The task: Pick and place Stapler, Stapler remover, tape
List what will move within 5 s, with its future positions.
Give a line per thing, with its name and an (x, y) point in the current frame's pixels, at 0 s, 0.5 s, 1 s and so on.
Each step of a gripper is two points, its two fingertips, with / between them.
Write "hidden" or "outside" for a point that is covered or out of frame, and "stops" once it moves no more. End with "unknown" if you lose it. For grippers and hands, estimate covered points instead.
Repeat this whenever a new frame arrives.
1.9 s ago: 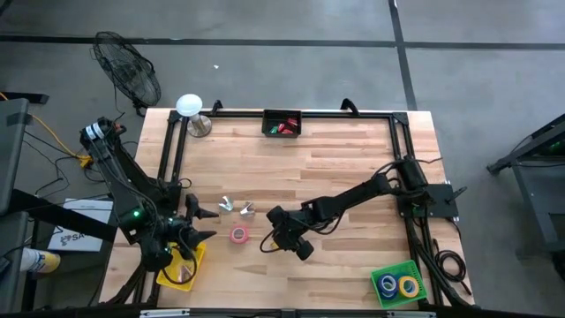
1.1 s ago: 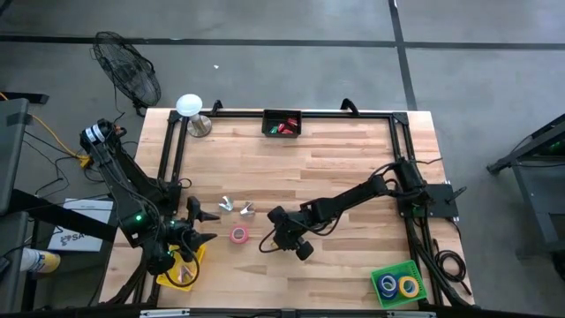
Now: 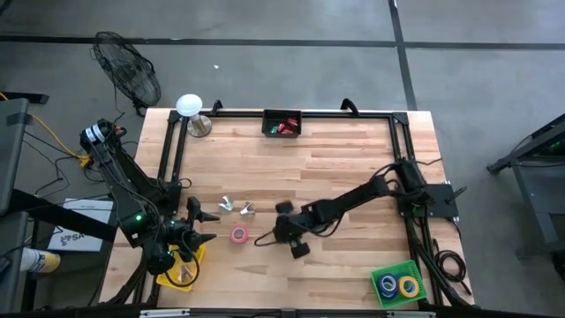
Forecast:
robot's left gripper: (219, 219)/(217, 235) (219, 219)/(217, 234) (219, 218)/(217, 234) (220, 218)/(217, 233) (220, 218)/(217, 233) (220, 218)/(217, 234) (226, 216)/(222, 231) (241, 226)/(232, 239) (241, 236)/(231, 249) (239, 238)/(233, 246) (244, 236)/(243, 237)
robot's right gripper: (279, 234)/(278, 231) (285, 187)/(285, 185) (285, 141)/(285, 139) (284, 118)/(286, 116) (288, 121)/(290, 119) (287, 120)/(293, 115) (286, 129)/(293, 122) (296, 161)/(301, 151) (298, 181)/(302, 169) (299, 191)/(303, 178) (305, 201)/(309, 187)

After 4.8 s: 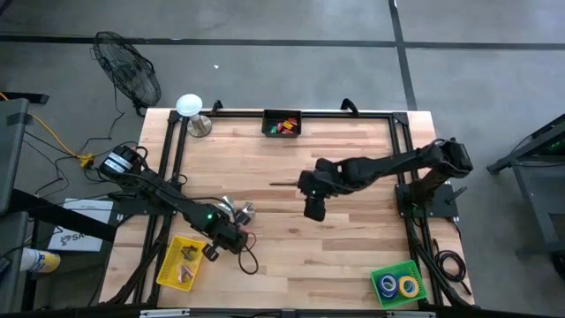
pink tape roll: (240, 235) (255, 231) (270, 228) (278, 220) (284, 212) (286, 214) (286, 216) (288, 216) (297, 217) hidden hidden
robot's left gripper: (238, 238)/(237, 240) (254, 236)/(253, 238) (272, 234)/(270, 235) (278, 226)/(276, 227) (284, 219)/(283, 221) (285, 222)/(284, 224) (285, 226)/(283, 228) (287, 223)/(283, 227) (292, 201)/(285, 215) (277, 188)/(270, 202) (271, 192)/(264, 206)
robot's right gripper: (305, 200)/(308, 187) (304, 206)/(309, 192) (294, 215)/(299, 200) (291, 216)/(294, 201) (292, 219)/(294, 204) (289, 213)/(292, 199) (289, 210)/(291, 203) (288, 211)/(289, 209) (293, 205)/(294, 203) (334, 221)/(335, 219) (381, 251)/(382, 249)

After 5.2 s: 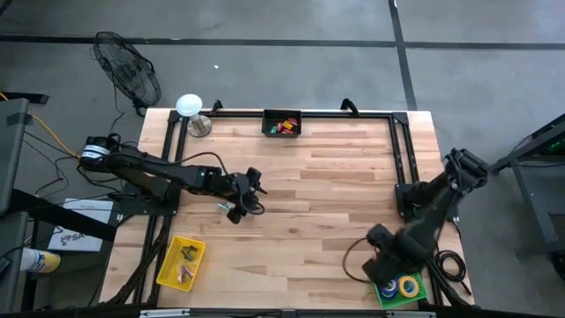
robot's right gripper: (388, 257)/(390, 255) (411, 269)/(413, 269) (412, 261)/(414, 261) (410, 267)/(417, 263) (408, 269)/(419, 262) (408, 267)/(418, 261) (405, 261)/(406, 261) (404, 268)/(404, 268) (400, 282)/(400, 282) (372, 255)/(372, 255) (342, 218)/(342, 218)

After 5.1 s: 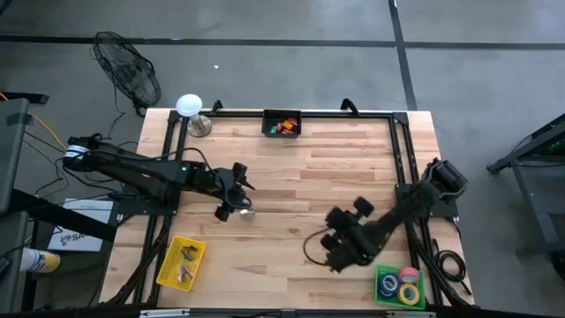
robot's left gripper: (256, 189)/(250, 203) (227, 187)/(222, 201) (226, 192)/(218, 205) (230, 196)/(223, 209) (233, 197)/(226, 210) (233, 197)/(226, 210) (233, 196)/(226, 209) (233, 196)/(226, 209) (233, 197)/(226, 210) (233, 198)/(226, 211) (231, 202)/(222, 214)
robot's right gripper: (338, 213)/(338, 213) (316, 208)/(316, 208) (315, 218)/(318, 209) (320, 218)/(324, 206) (326, 192)/(327, 181) (337, 189)/(337, 178) (340, 189)/(340, 178) (346, 188)/(346, 177) (348, 195)/(347, 184) stops

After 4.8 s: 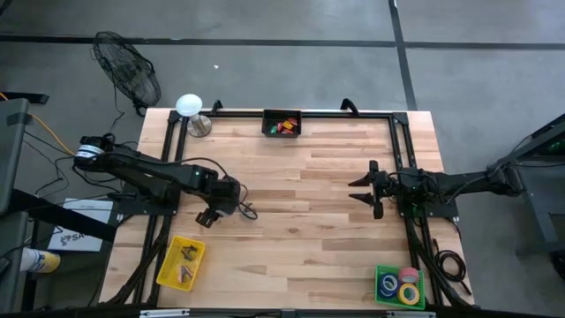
robot's left gripper: (232, 203)/(223, 215) (234, 200)/(225, 212) (236, 194)/(226, 205) (233, 193)/(224, 204) (227, 201)/(224, 204) (212, 208)/(208, 212) (185, 233)/(182, 238) (182, 258)/(180, 264) (178, 256)/(177, 262) (175, 253)/(172, 269) (172, 244)/(169, 261)

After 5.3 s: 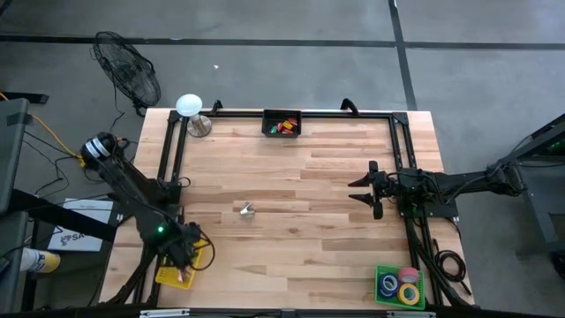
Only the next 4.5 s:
robot's left gripper: (178, 229)/(176, 246) (207, 205)/(207, 221) (218, 195)/(221, 210) (229, 196)/(233, 210) (237, 201)/(241, 215) (241, 208)/(244, 222) (245, 207)/(248, 221) (247, 201)/(252, 215) (250, 202)/(255, 215) (251, 210)/(252, 215)

